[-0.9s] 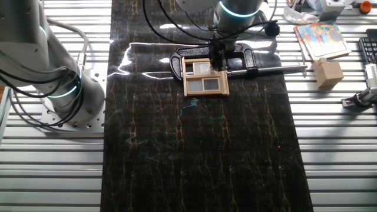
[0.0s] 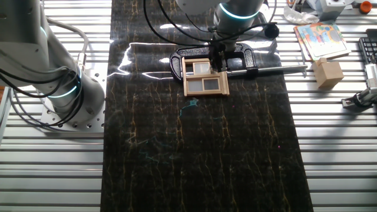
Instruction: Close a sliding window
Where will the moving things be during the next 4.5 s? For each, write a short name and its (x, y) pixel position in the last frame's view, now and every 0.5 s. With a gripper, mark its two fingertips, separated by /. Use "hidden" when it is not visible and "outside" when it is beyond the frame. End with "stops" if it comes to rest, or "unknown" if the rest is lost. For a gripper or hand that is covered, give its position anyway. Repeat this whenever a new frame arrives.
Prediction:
wood-framed sliding window pane: (201, 68) (201, 68) (201, 68) (201, 68) (200, 68) (197, 69) (195, 69) stops
gripper: (216, 71)/(219, 71) (213, 71)/(216, 71) (215, 70)/(218, 70) (215, 70)/(219, 70) (214, 72)/(218, 72) (211, 72)/(215, 72) (208, 72)/(212, 72) (207, 72)/(211, 72) (209, 71)/(213, 71) (214, 66)/(217, 66)

